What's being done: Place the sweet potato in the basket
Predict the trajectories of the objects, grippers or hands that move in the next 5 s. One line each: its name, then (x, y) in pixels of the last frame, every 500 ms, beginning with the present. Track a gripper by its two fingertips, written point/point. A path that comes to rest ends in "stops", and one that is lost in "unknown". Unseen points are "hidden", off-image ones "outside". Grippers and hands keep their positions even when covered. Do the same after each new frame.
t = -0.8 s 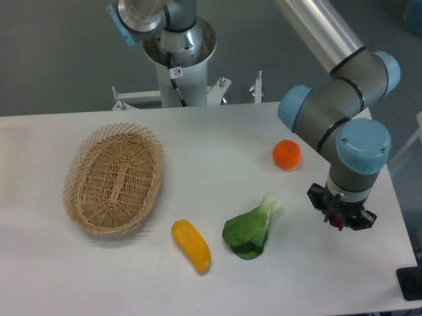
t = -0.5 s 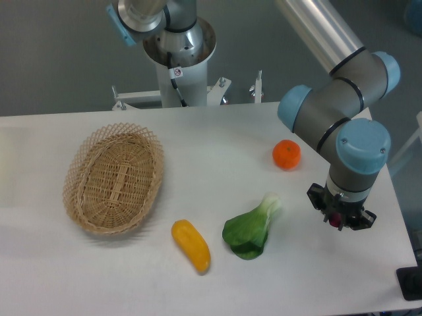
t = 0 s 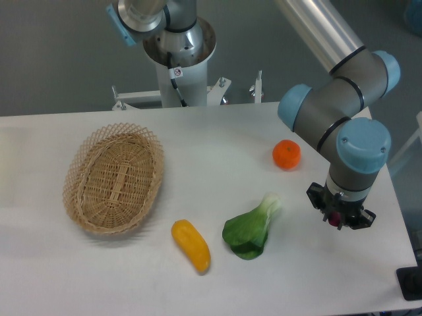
purple sweet potato: (336, 217) (327, 217) (293, 219) (232, 217) (165, 207) (144, 180) (129, 171) stops
gripper: (339, 224)/(330, 219) (331, 224)/(322, 219) (294, 225)/(286, 220) (233, 225)/(226, 219) (166, 217)/(161, 211) (126, 187)/(122, 180) (121, 179)/(111, 160) (125, 193)/(110, 163) (164, 204)/(144, 176) (212, 215)/(187, 188) (275, 215)/(247, 190)

